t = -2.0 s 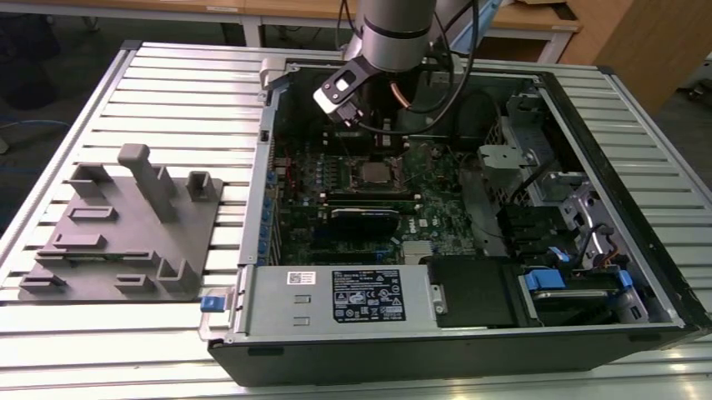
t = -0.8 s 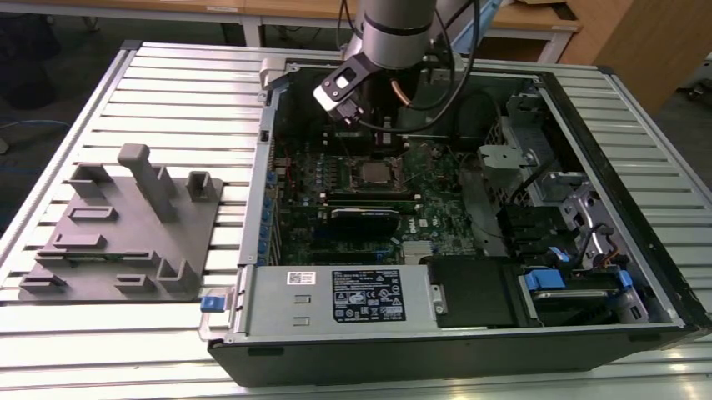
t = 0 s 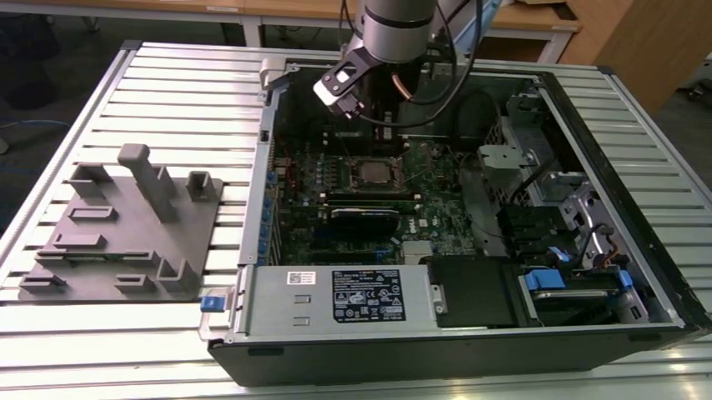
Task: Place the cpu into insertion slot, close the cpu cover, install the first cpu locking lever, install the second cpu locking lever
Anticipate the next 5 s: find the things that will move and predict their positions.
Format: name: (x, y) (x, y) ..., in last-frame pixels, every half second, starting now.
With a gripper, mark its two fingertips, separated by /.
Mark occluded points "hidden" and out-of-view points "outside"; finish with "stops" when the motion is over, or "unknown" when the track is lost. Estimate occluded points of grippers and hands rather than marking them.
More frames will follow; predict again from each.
gripper: (377, 161)/(377, 161) (377, 158)/(377, 158) (378, 156)/(378, 156) (378, 153)/(378, 153) (378, 153)/(378, 153) (378, 152)/(378, 152) (378, 152)/(378, 152) (378, 152)/(378, 152) (379, 152)/(379, 152) (385, 152)/(385, 152) (393, 152)/(393, 152)

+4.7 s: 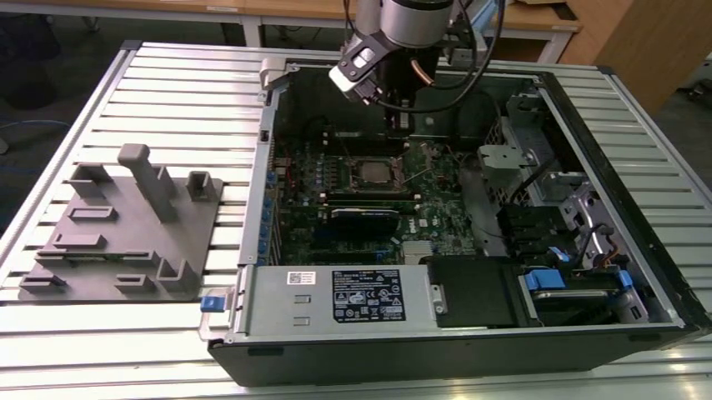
gripper: (388, 152)/(388, 152) (396, 152)/(396, 152) (399, 152)/(399, 152) (399, 151)/(399, 151) (400, 151)/(400, 151) (405, 151)/(405, 151) (411, 151)/(411, 151) (417, 151)/(417, 151) (423, 151)/(423, 151) (430, 151)/(430, 151) (437, 152)/(437, 152)

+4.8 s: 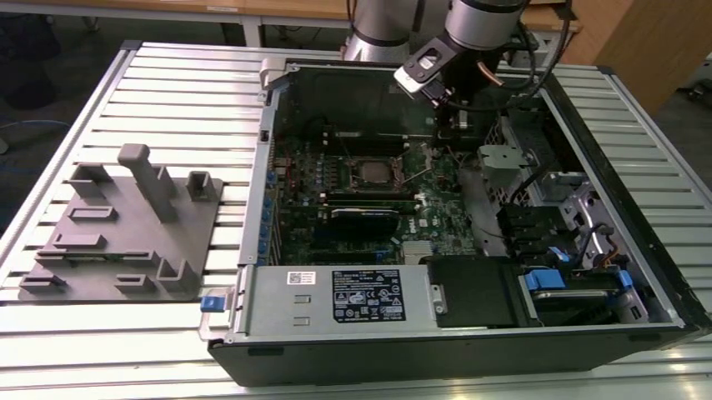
gripper: (435, 152)/(435, 151) (440, 152)/(440, 152) (441, 154)/(441, 154) (440, 157)/(440, 157) (439, 160)/(439, 160) (439, 161)/(439, 161) (437, 161)/(437, 161) (433, 161)/(433, 161) (428, 161)/(428, 161) (422, 161)/(422, 161) (417, 161)/(417, 161)

